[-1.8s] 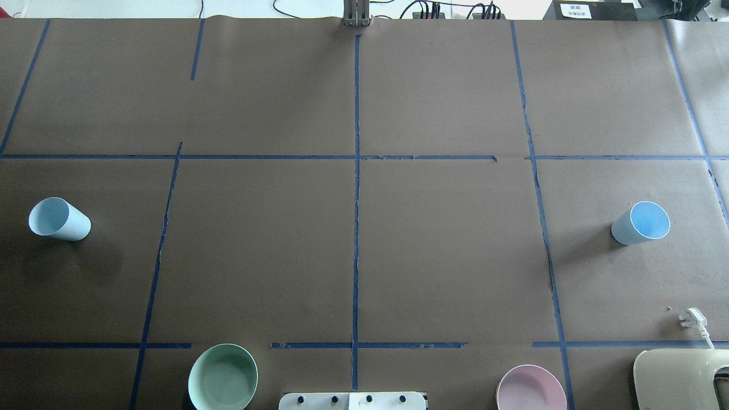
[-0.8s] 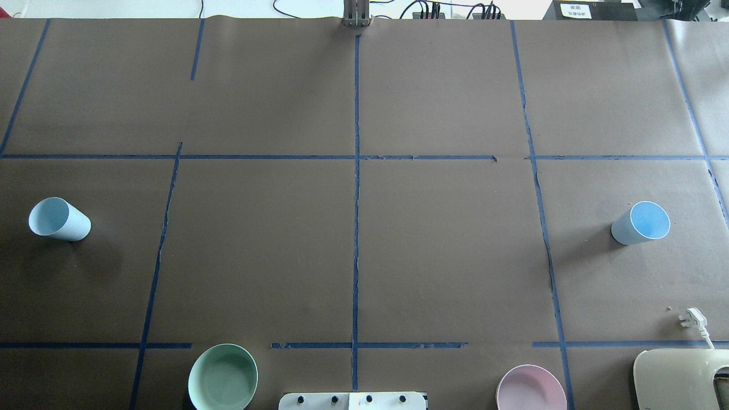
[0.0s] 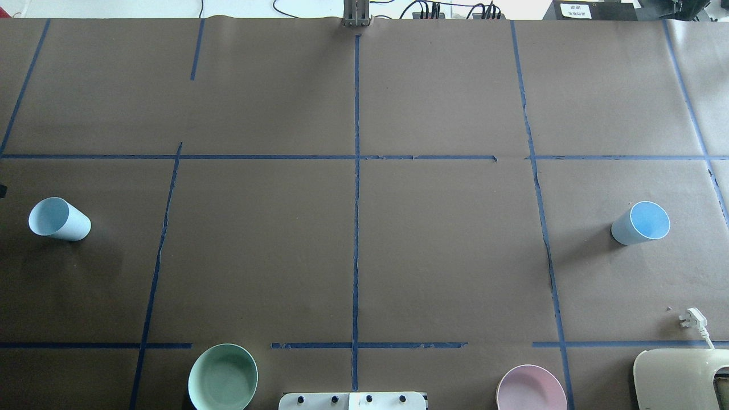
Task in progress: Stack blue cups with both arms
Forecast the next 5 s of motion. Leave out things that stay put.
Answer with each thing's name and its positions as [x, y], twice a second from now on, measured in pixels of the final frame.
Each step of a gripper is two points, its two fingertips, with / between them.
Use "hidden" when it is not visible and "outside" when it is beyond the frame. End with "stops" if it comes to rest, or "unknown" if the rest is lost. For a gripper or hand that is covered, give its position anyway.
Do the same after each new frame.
light blue cup: [59, 219] [59, 219] [59, 219] [62, 221] [100, 200] [174, 173] [289, 185] [355, 210] stops
robot's left gripper: outside/[9, 201] outside/[36, 217] [16, 229]/[51, 228] [46, 231]/[47, 231] [84, 207]/[86, 207] [216, 178]/[218, 178] [326, 201]/[328, 201] [339, 218]/[341, 217] [325, 212]/[360, 208] [266, 194]/[314, 192] [96, 161]/[143, 172]

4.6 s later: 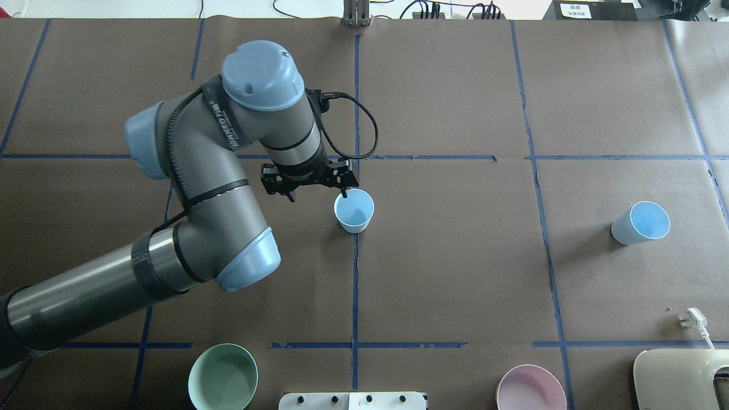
blue cup: [641, 223] [641, 223] [641, 223] [641, 223] [641, 223] [641, 223] [642, 224] [644, 226] [640, 221] [582, 192] [462, 160]
robot's left gripper: [249, 191]/[297, 191] [71, 156]/[118, 168] outside outside stops
robot's right gripper: outside outside outside outside [688, 206]/[728, 203] [662, 218]/[701, 215] [649, 227]/[687, 222] [639, 233]/[670, 229] [643, 227]/[644, 227] [581, 187]/[582, 187] [465, 167]/[467, 167]

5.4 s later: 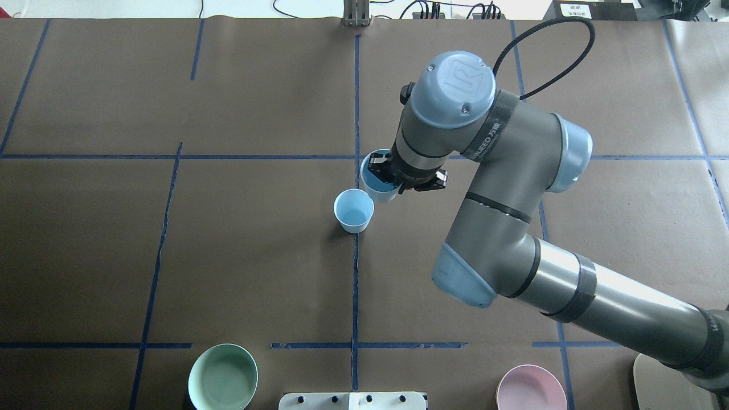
blue cup: [380, 175] [352, 191] [352, 201] [353, 207] stops
robot's right gripper: [398, 188]/[400, 189] [368, 205]/[370, 206] [363, 205]/[371, 207] [356, 190]/[392, 199] [467, 126]/[512, 129] [621, 123]/[661, 116] outside outside stops

